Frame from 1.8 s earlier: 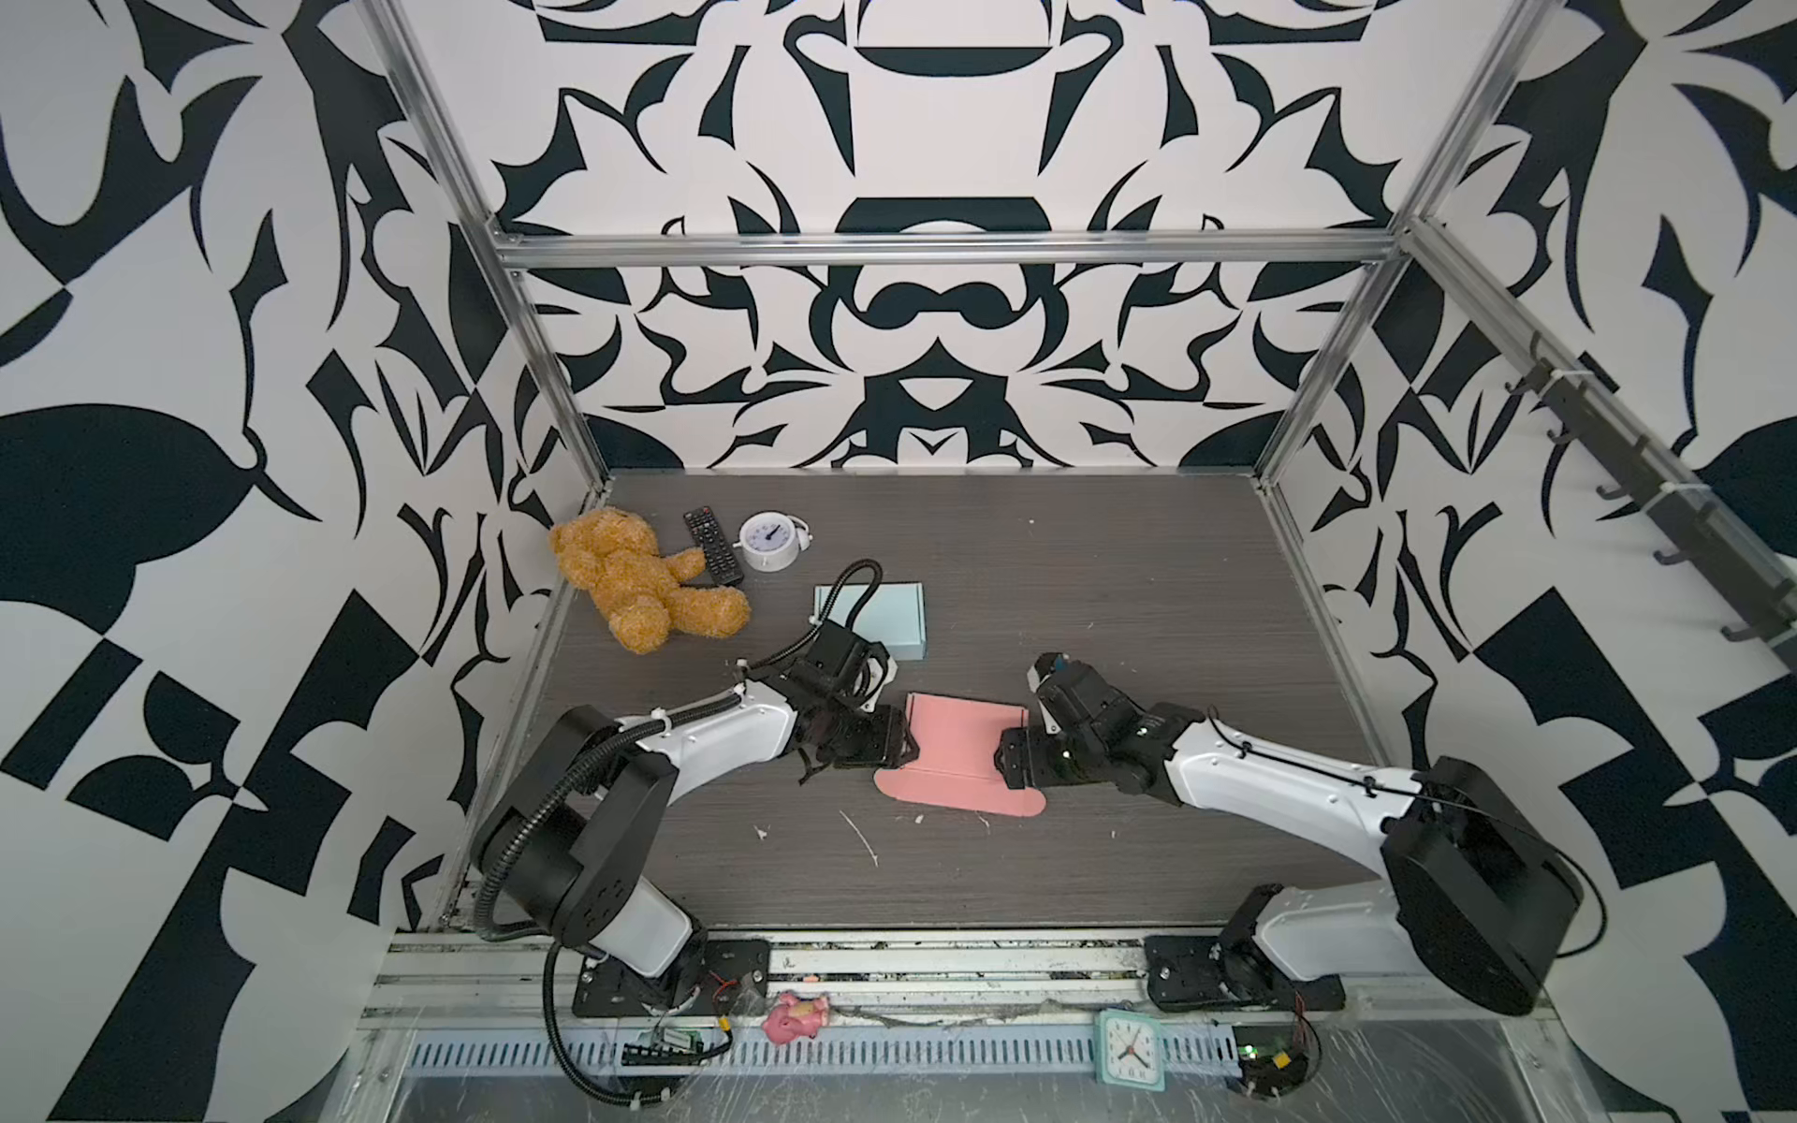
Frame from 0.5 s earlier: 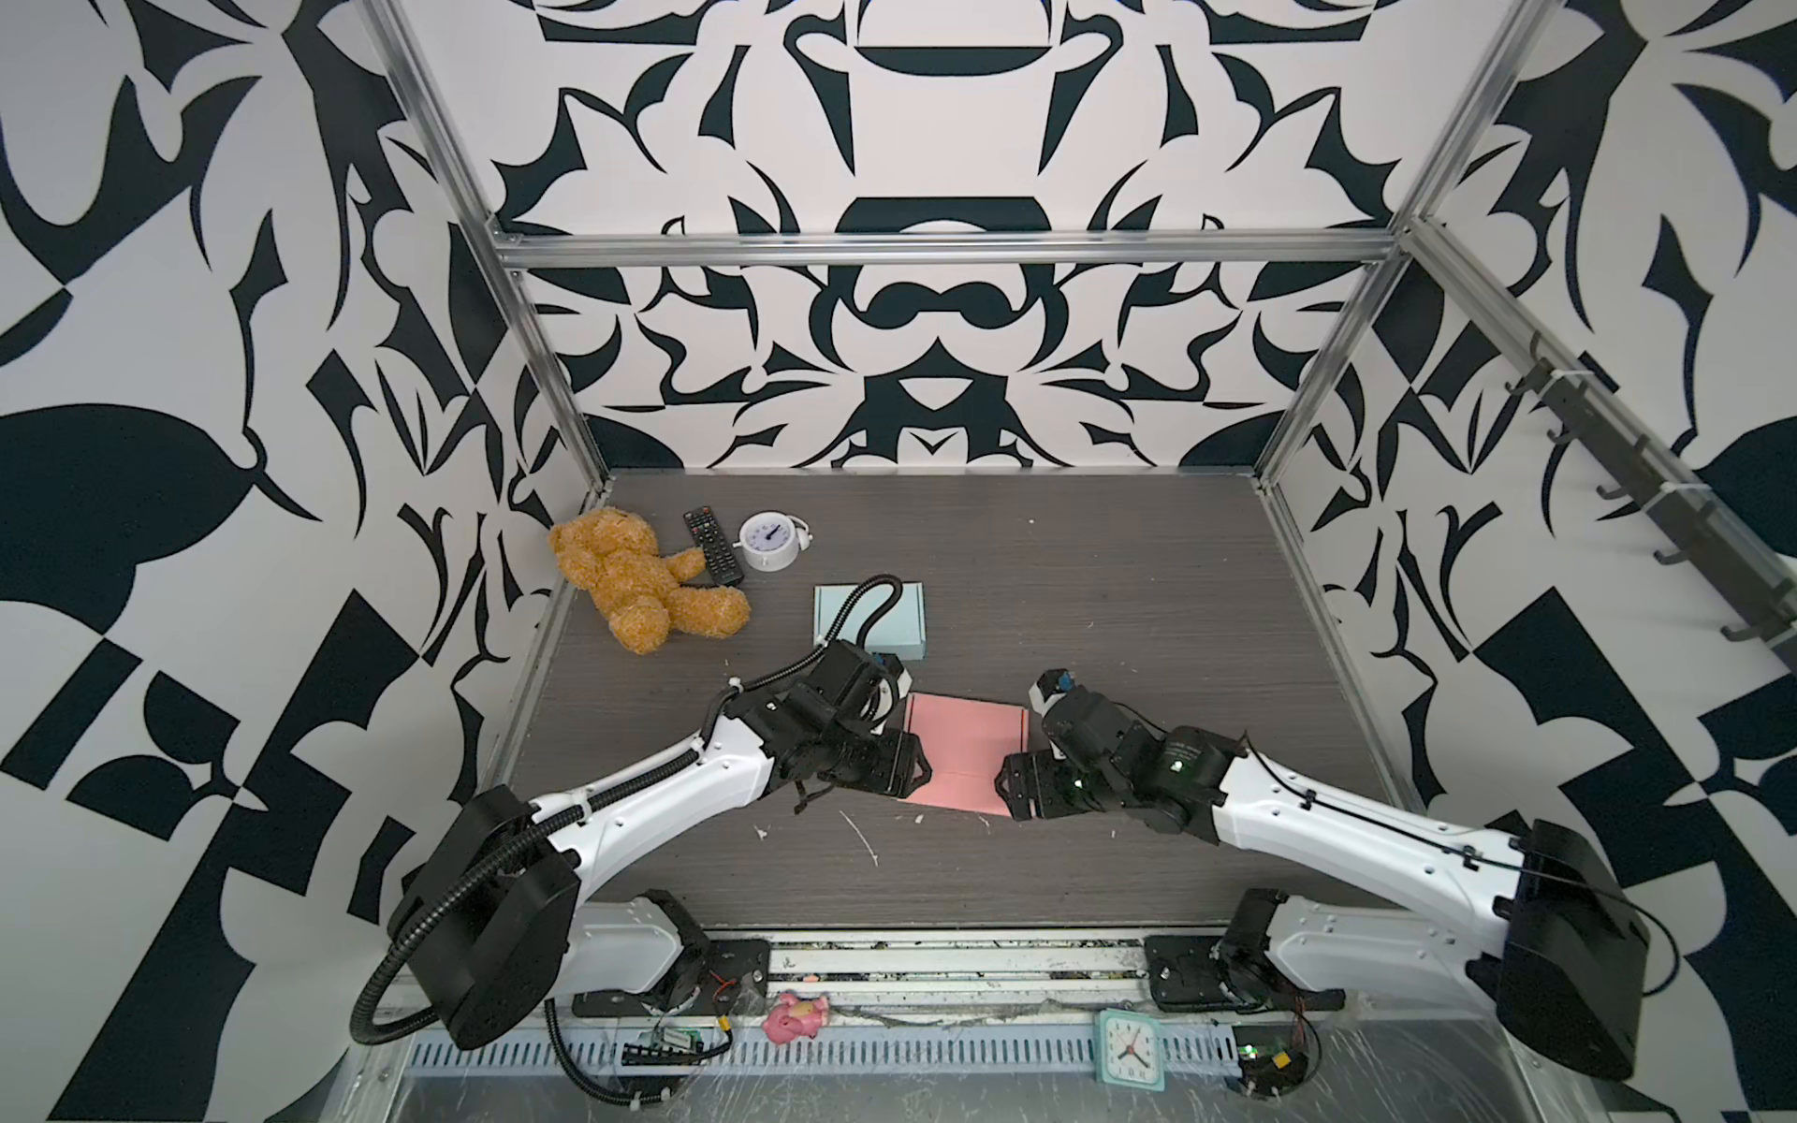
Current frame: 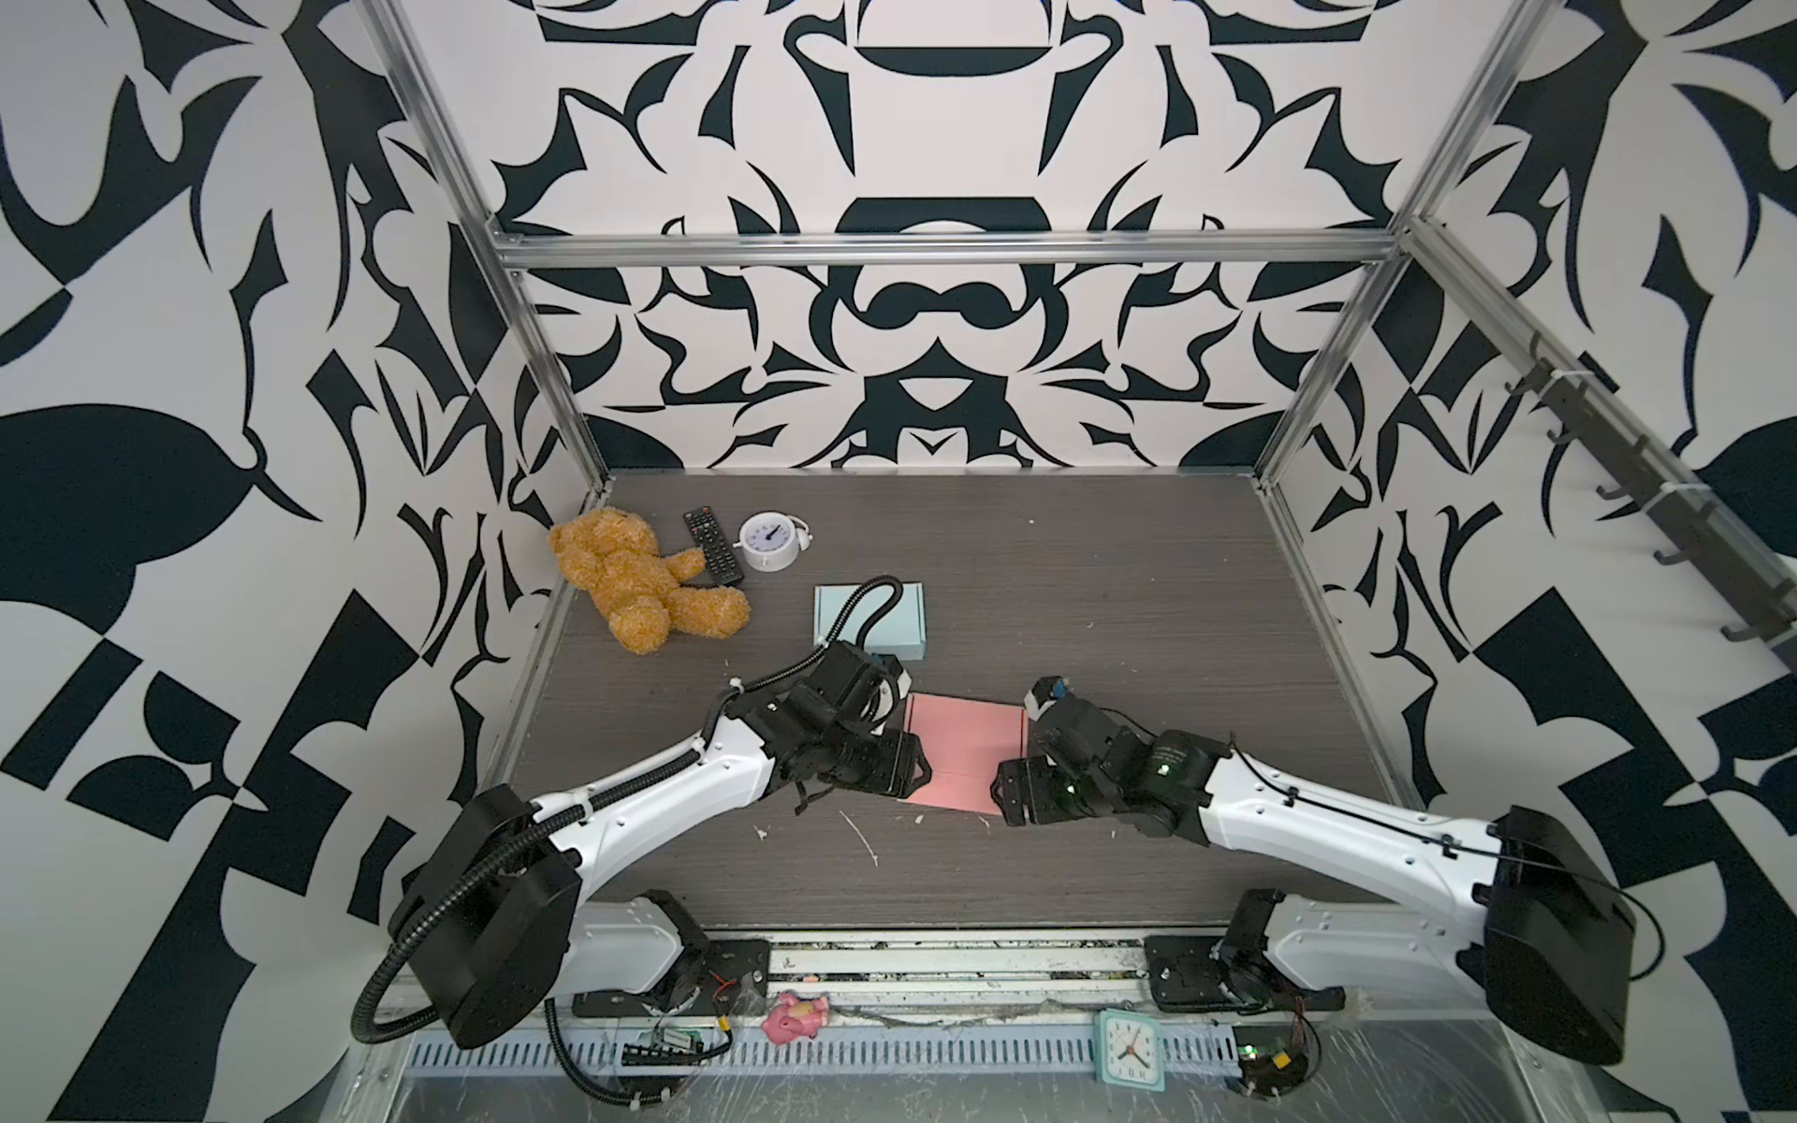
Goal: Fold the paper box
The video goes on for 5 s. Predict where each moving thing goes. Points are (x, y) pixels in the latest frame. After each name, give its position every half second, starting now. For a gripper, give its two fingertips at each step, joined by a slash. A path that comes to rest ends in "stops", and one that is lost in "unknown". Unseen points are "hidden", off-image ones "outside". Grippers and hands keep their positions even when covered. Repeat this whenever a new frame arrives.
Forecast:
robot's right gripper: (993, 792)/(1057, 784) (989, 798)/(1053, 789) (982, 802)/(1046, 793) (976, 808)/(1039, 797) (969, 809)/(1032, 798) (959, 808)/(1022, 798) (962, 808)/(1025, 799) (967, 806)/(1030, 797) (973, 805)/(1034, 795) stops

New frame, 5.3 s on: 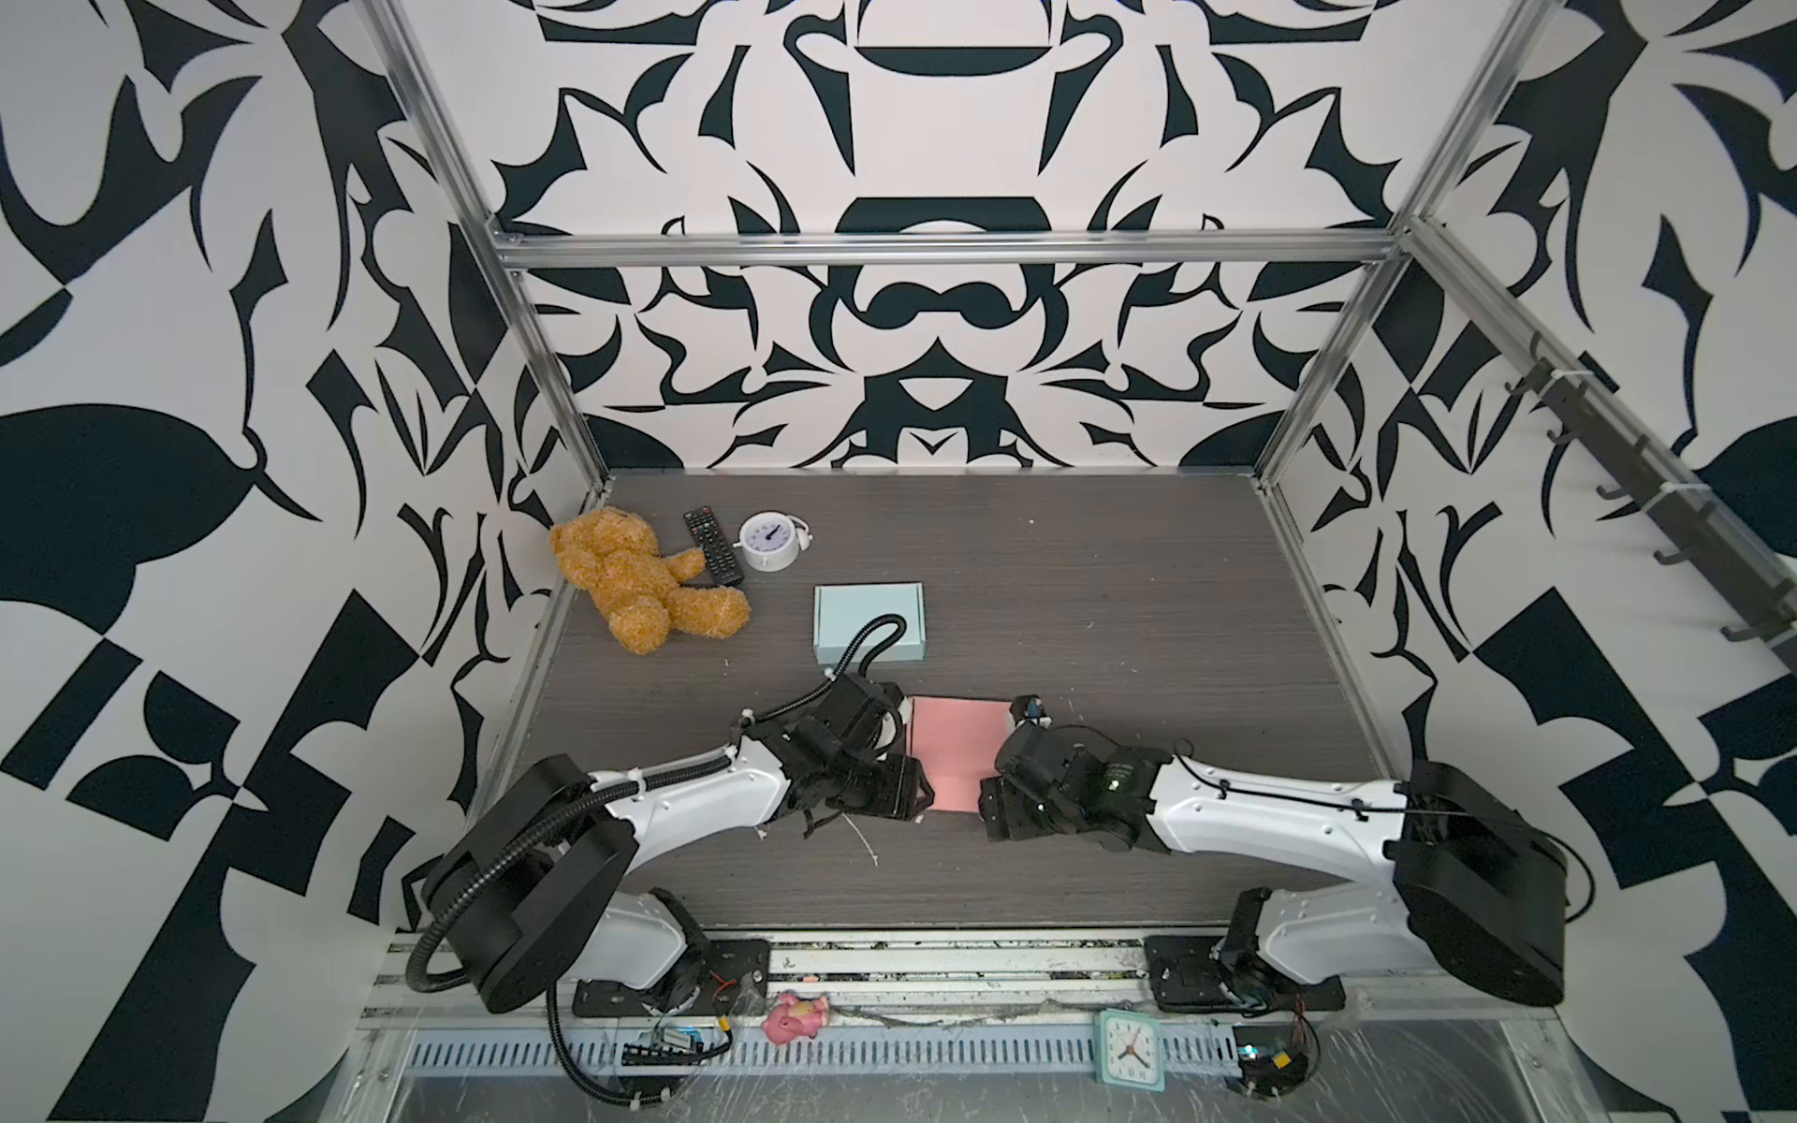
robot's left gripper: (898, 796)/(932, 799) (902, 751)/(937, 757) (925, 683)/(958, 688) (925, 690)/(957, 695) (913, 712)/(944, 718) (902, 740)/(933, 745) (900, 762)/(930, 765) (900, 785)/(931, 789) (895, 760)/(926, 762) (910, 759)/(934, 759) (910, 773)/(927, 772)
robot's right gripper: (983, 805)/(1043, 795) (987, 800)/(1048, 789) (996, 801)/(1057, 791) (1003, 798)/(1065, 790) (1014, 785)/(1075, 779) stops

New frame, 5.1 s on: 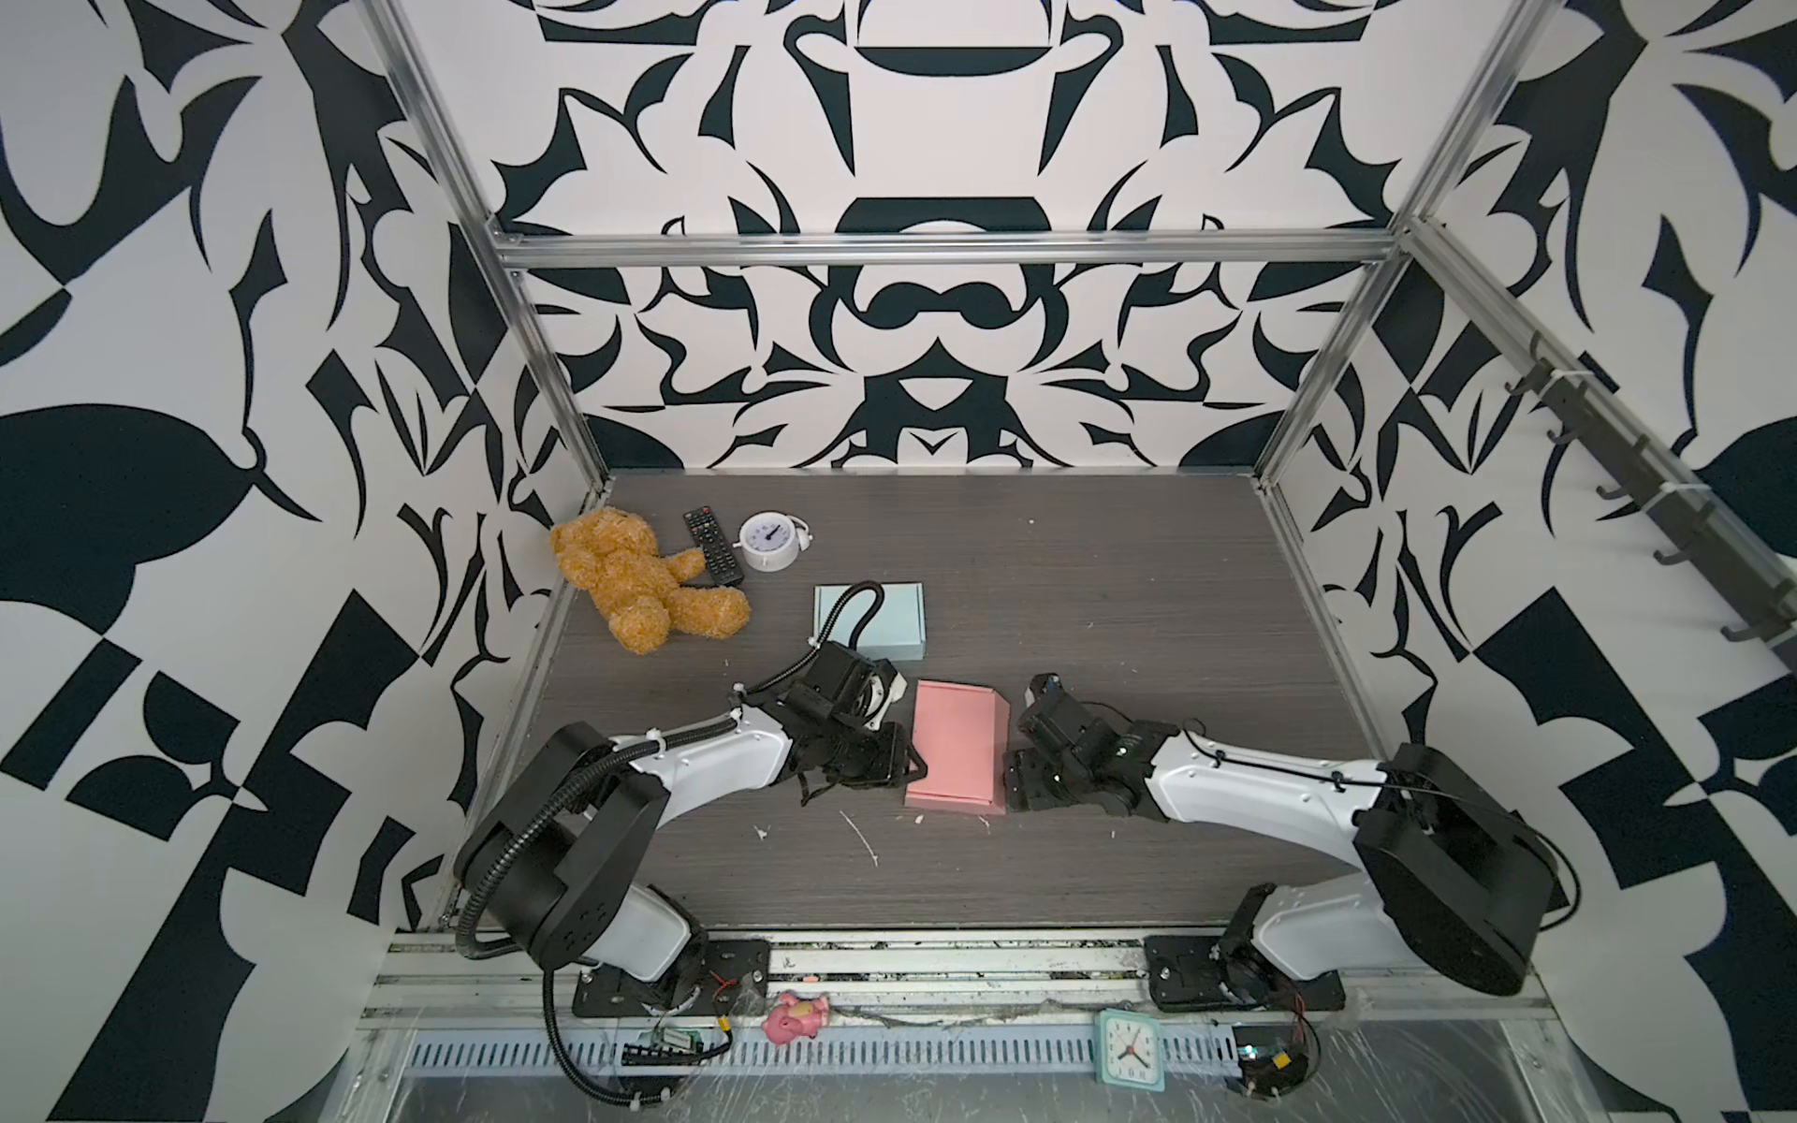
robot's left gripper: (909, 775)/(926, 774) (909, 776)/(926, 775) (906, 781)/(923, 780) (904, 780)/(924, 779) (897, 763)/(924, 762) (901, 742)/(927, 738) (913, 731)/(936, 726) (916, 731)/(937, 725) (912, 731)/(936, 724) (891, 754)/(920, 747) (899, 776)/(930, 770)
robot's right gripper: (1005, 781)/(1062, 772) (993, 779)/(1050, 769) (992, 782)/(1049, 772) (1002, 778)/(1060, 772) (1004, 735)/(1033, 732) (1007, 727)/(1018, 726) (996, 718)/(1002, 718) (990, 713)/(995, 713) (997, 720)/(1006, 720) (1020, 750)/(1030, 750) (1012, 794)/(1022, 792)

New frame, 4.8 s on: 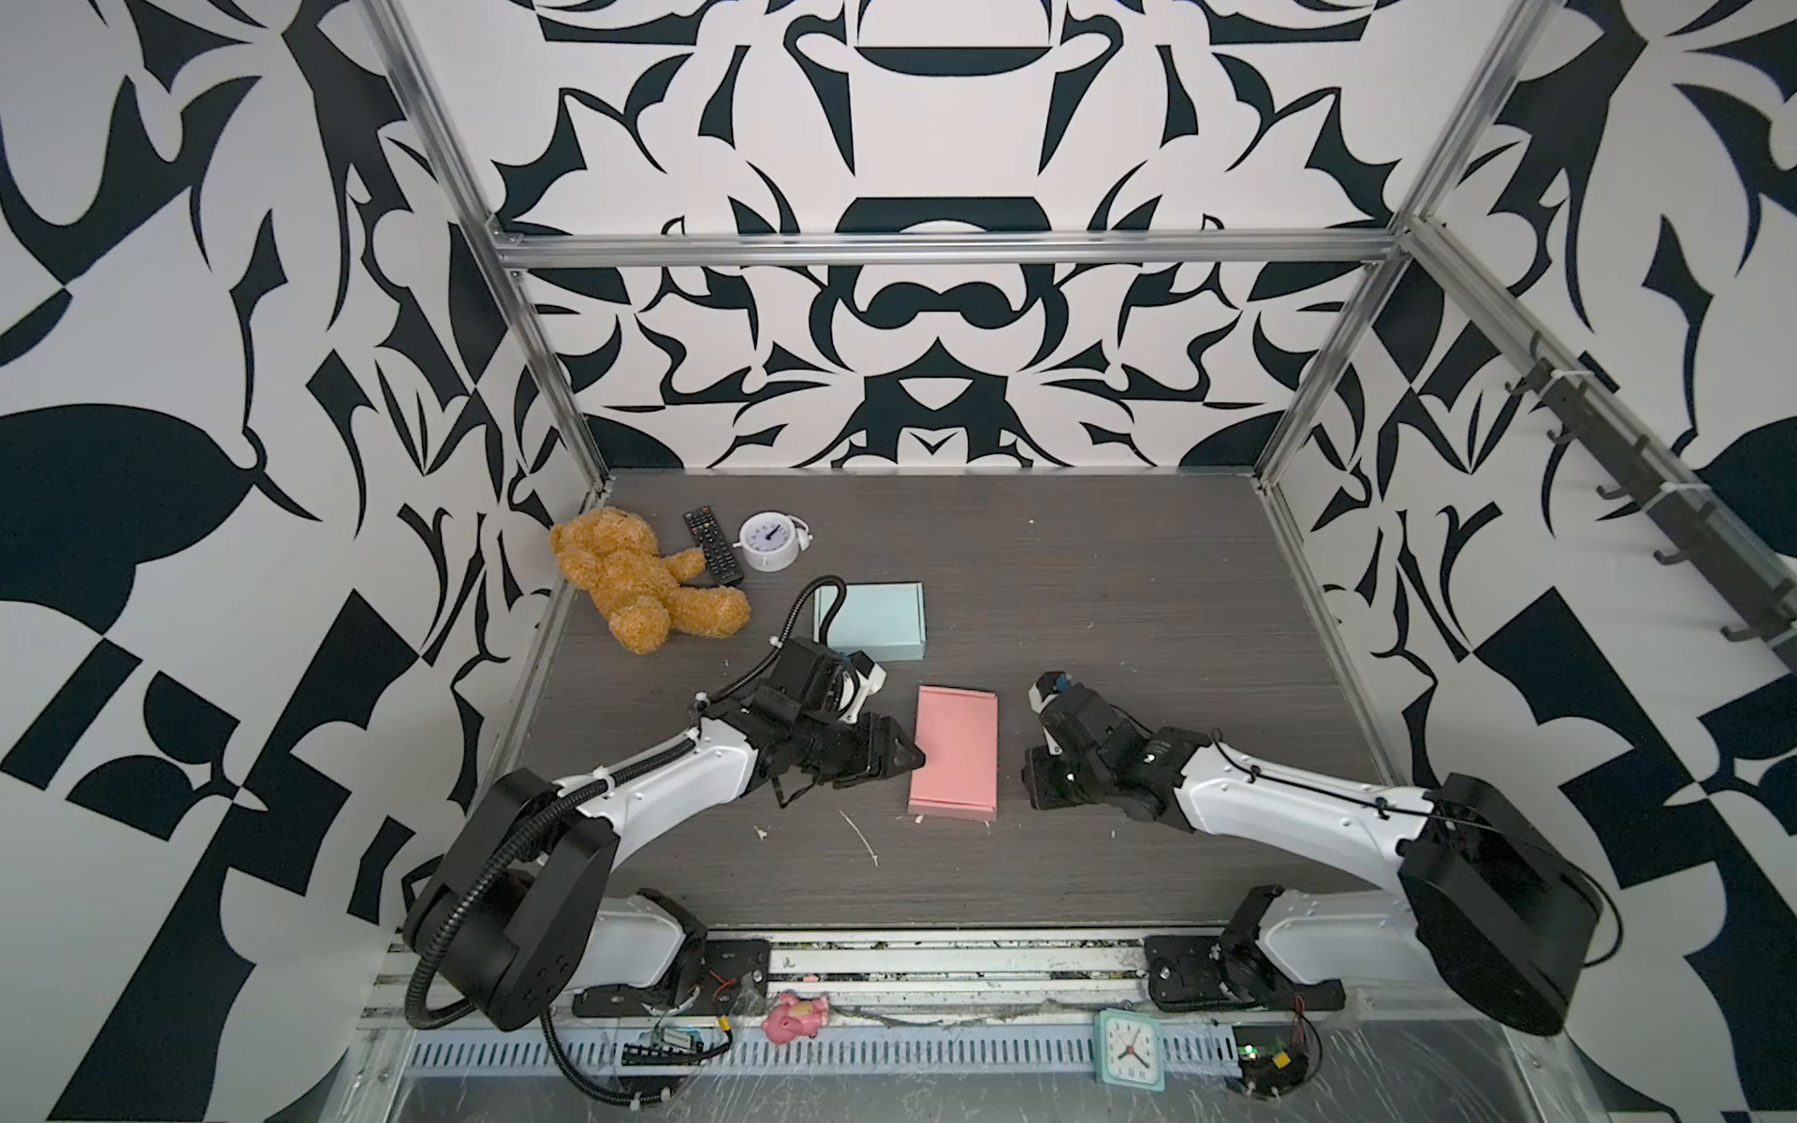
robot's left gripper: (894, 769)/(924, 763) (899, 784)/(929, 778) (912, 790)/(941, 785) (912, 791)/(942, 786) (895, 786)/(931, 779) (868, 796)/(909, 794) (883, 837)/(924, 842) (908, 813)/(947, 816) (893, 785)/(932, 783) (886, 755)/(929, 754) (807, 705)/(872, 706)
robot's right gripper: (1023, 778)/(1032, 777) (1004, 807)/(1014, 805) (995, 807)/(1005, 806) (994, 807)/(1003, 805) (988, 814)/(1002, 811) (987, 775)/(1034, 766) (945, 693)/(991, 687) (932, 696)/(974, 688) (964, 729)/(1004, 724) (973, 763)/(1015, 761) (1018, 701)/(1083, 693)

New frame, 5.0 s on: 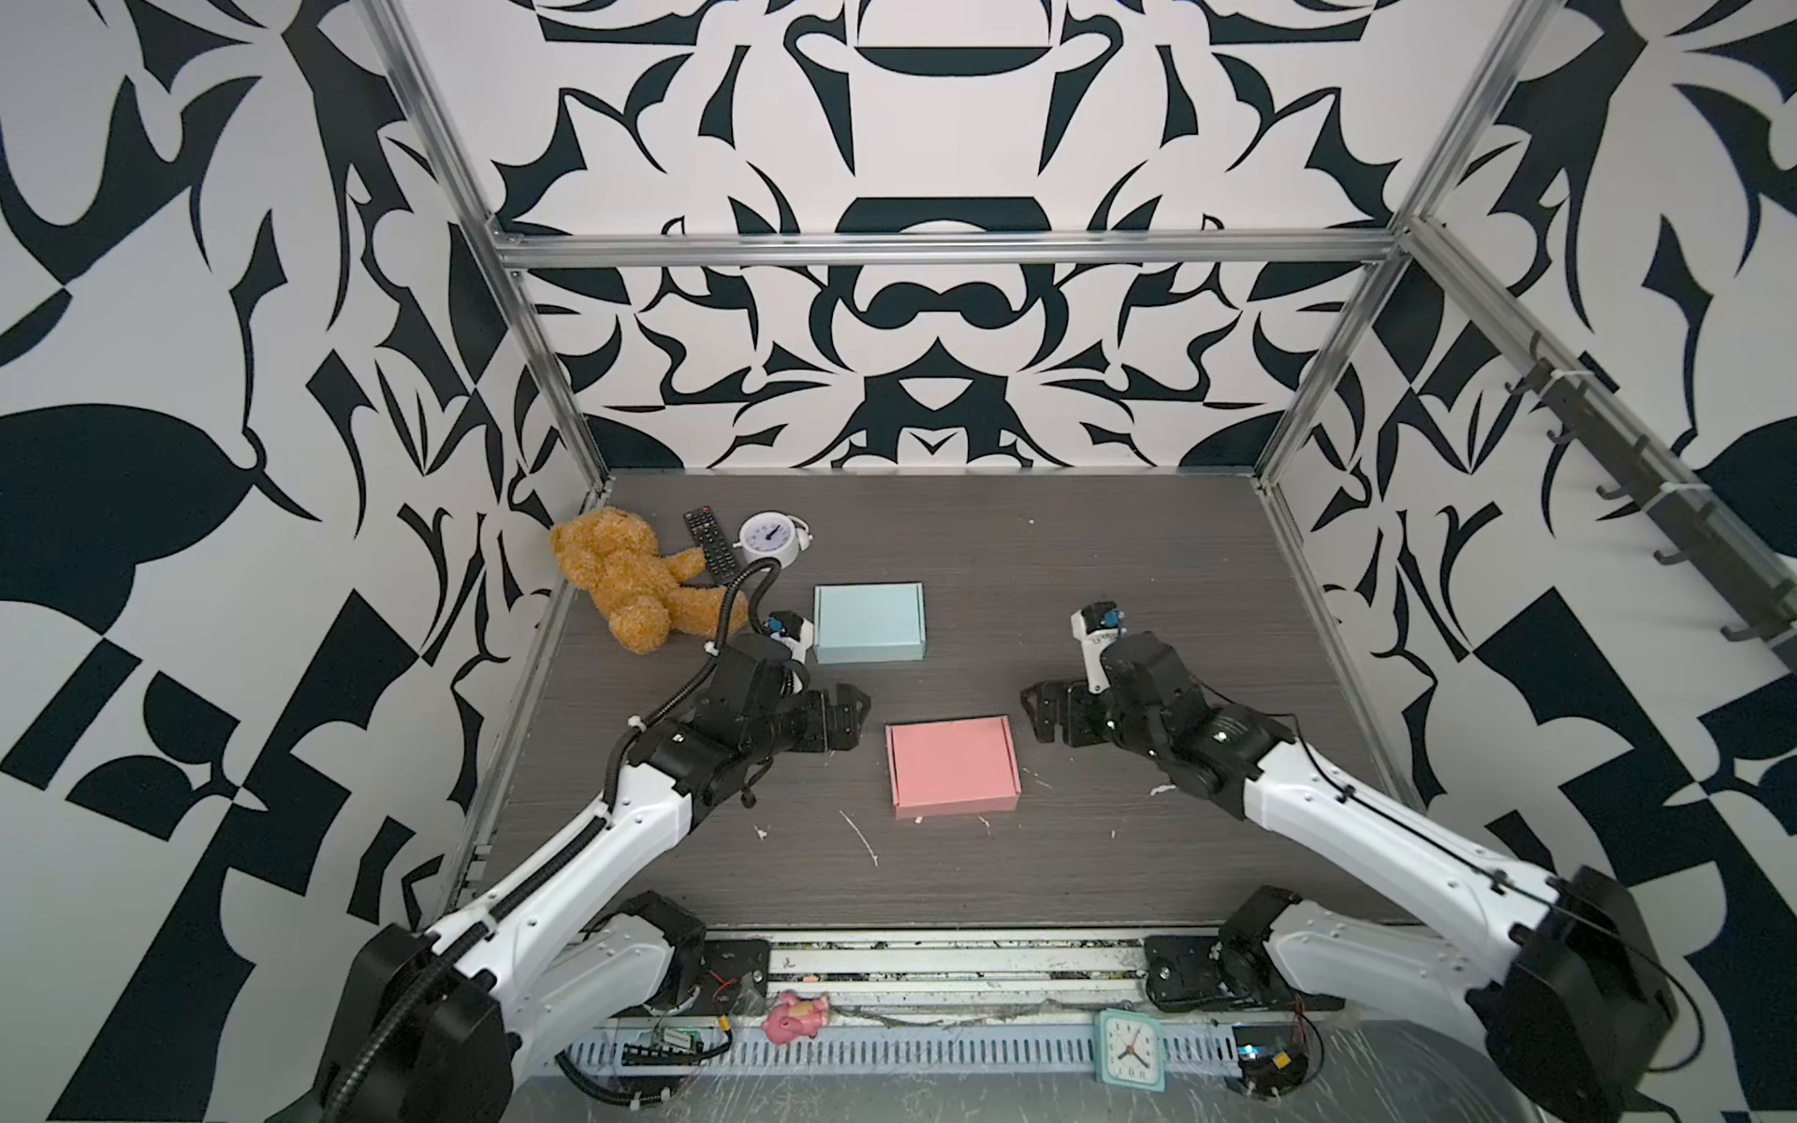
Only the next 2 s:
robot's left gripper: (798, 701)/(865, 702) (712, 656)/(789, 654) (674, 651)/(747, 650) (671, 636)/(742, 632) (672, 632)/(742, 627)
robot's right gripper: (1026, 695)/(1093, 687) (1123, 658)/(1203, 661) (1160, 661)/(1238, 668) (1155, 659)/(1227, 667) (1151, 643)/(1223, 651)

